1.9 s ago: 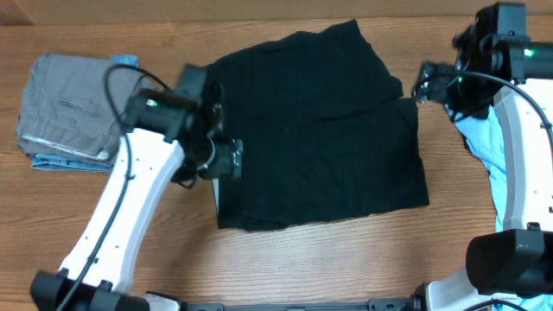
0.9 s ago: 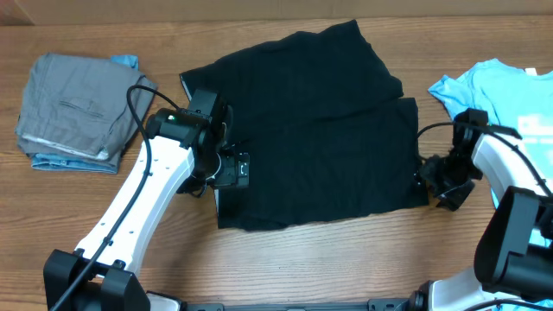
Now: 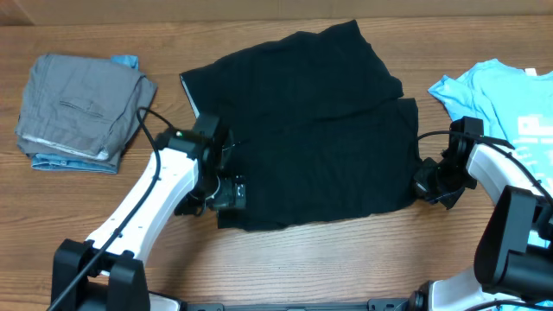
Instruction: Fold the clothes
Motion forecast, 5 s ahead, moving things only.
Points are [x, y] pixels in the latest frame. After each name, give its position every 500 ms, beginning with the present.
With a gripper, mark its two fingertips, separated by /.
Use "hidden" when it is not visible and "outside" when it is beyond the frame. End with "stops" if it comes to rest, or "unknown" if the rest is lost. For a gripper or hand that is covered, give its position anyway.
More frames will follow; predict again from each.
black shorts: [308, 130] [308, 130] [308, 130] [308, 130] [304, 136] [292, 149] [286, 154] [284, 134] [281, 124] [275, 124] [270, 124]
robot's left gripper: [196, 209]/[239, 203] [210, 235]/[241, 225] [227, 233]/[235, 230] [216, 227]/[231, 220] [221, 234]/[221, 234] [212, 246]/[212, 246] [211, 242]/[211, 242] [200, 208]/[201, 208] [180, 173]/[180, 173] [167, 159]/[168, 159] [131, 126]/[173, 109]
robot's right gripper: [416, 195]/[417, 196] [416, 195]/[417, 196] [416, 195]/[417, 196] [416, 195]/[418, 196] [417, 201]/[417, 201] [427, 188]/[427, 188] [447, 166]/[447, 166] [428, 126]/[428, 126] [392, 78]/[392, 78] [358, 71]/[358, 71] [331, 58]/[366, 58]

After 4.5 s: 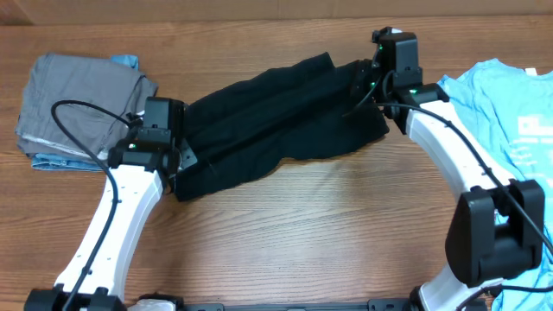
black shorts: [275, 124] [270, 124] [270, 124] [270, 124] [272, 126] [273, 126] [272, 127] [286, 139] [296, 148] stops
robot's left gripper: [167, 159]/[168, 159] [131, 126]/[173, 109] [181, 152]/[181, 152] [182, 158]/[182, 158] [181, 159]/[183, 159] [167, 162]/[198, 156] [167, 164]/[198, 158] [167, 165]/[198, 158] [167, 167]/[198, 161] [172, 159]/[205, 155] [203, 165]/[204, 165]
robot's right gripper: [358, 71]/[358, 71] [331, 58]/[366, 58] [349, 103]/[349, 103] [342, 126]/[343, 126] [355, 141]/[355, 141] [385, 122]/[410, 131] [359, 131]/[370, 134] [383, 158]/[384, 158] [383, 181]/[397, 188] [390, 128]/[429, 142] [392, 145]/[392, 145]

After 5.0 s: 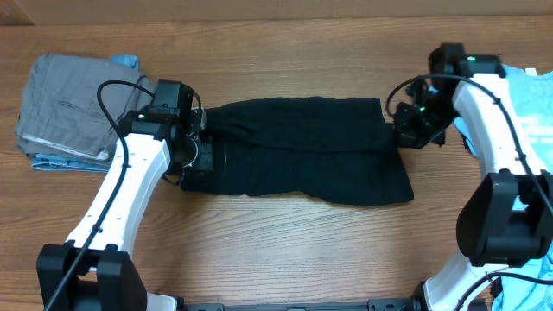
robot's left gripper: [203, 165]/[204, 165] [215, 155]/[215, 155] [220, 157]/[220, 157] [222, 140]/[223, 140] [193, 119]/[223, 113] [202, 102]/[202, 102] [238, 128]/[238, 128] [215, 115]/[216, 115] [201, 119]/[201, 119] [216, 94]/[216, 94] [215, 105]/[219, 104]
robot's right gripper: [392, 145]/[392, 145] [357, 163]/[357, 163] [358, 157]/[358, 157] [356, 144]/[356, 144] [345, 89]/[369, 91] [343, 110]/[343, 110] [316, 117]/[316, 117] [314, 113]/[314, 113] [323, 94]/[325, 94] [363, 105]/[367, 105] [363, 108]/[369, 109]

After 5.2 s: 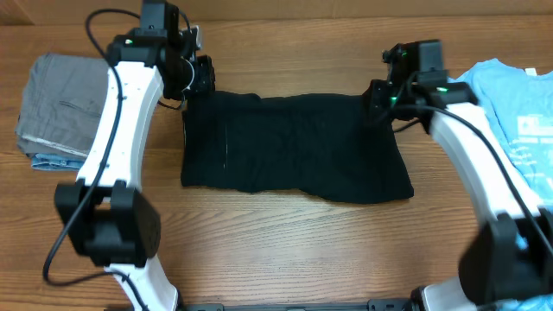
robot's left gripper: [211, 88]/[214, 87] [279, 108]/[279, 108] [272, 109]/[274, 109] [262, 125]/[262, 125] [241, 159]/[241, 159] [239, 101]/[239, 101] [218, 114]/[218, 114] [169, 83]/[211, 72] [153, 135]/[189, 117] [174, 161]/[206, 144] [194, 161]/[223, 146]
robot's right gripper: [362, 100]/[368, 101] [338, 154]/[338, 154] [343, 187]/[343, 187] [332, 160]/[332, 160] [329, 180]/[330, 180] [333, 106]/[333, 106] [357, 101]/[368, 102] [369, 81]/[381, 82] [338, 115]/[338, 115] [318, 142]/[318, 142] [304, 145]/[305, 145]

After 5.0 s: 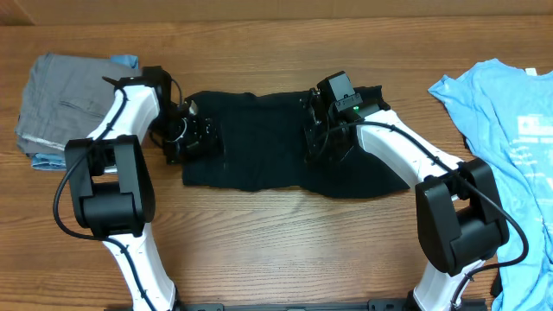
black shorts: [294, 143] [295, 143] [278, 135] [272, 134] [271, 134] [272, 135] [272, 136] [273, 138] [277, 137] [282, 135] [287, 133]
robot's left gripper: [196, 161]/[223, 147] [202, 161]/[203, 161] [196, 116]/[196, 116] [196, 121]/[196, 121] [194, 123]/[194, 123] [193, 123]/[194, 123] [197, 122]/[197, 122] [203, 127]/[204, 126] [203, 127]/[204, 127] [200, 101]/[200, 101] [220, 105]/[220, 105]
robot's right gripper: [304, 145]/[305, 145] [304, 144]/[304, 144] [265, 168]/[265, 168] [262, 168]/[262, 168] [265, 135]/[266, 135] [250, 156]/[250, 156] [254, 125]/[254, 125] [252, 98]/[252, 98] [234, 126]/[234, 126] [325, 95]/[325, 95] [332, 126]/[332, 126]

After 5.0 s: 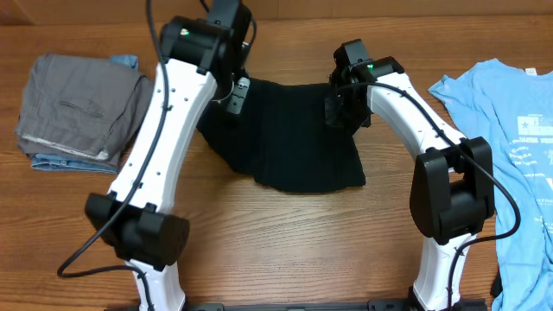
black shorts: [287, 133] [295, 137] [299, 138] [300, 136] [303, 136] [307, 136] stops
robot's left gripper: [220, 105]/[220, 105] [253, 114]/[253, 114] [266, 113]/[266, 113] [289, 129]/[290, 129] [300, 127]/[300, 127] [312, 125]/[312, 125] [318, 97]/[354, 116] [245, 100]/[284, 103] [252, 123]/[288, 126] [249, 133]/[285, 137] [245, 132]/[280, 137]
robot's right gripper: [332, 126]/[332, 126] [355, 122]/[356, 122] [366, 136]/[366, 136] [364, 137]/[364, 137] [359, 137]/[359, 137] [349, 137]/[349, 137] [365, 139]/[365, 139] [369, 96]/[374, 97] [321, 135]/[334, 134] [330, 156]/[342, 155] [337, 153]/[351, 152]

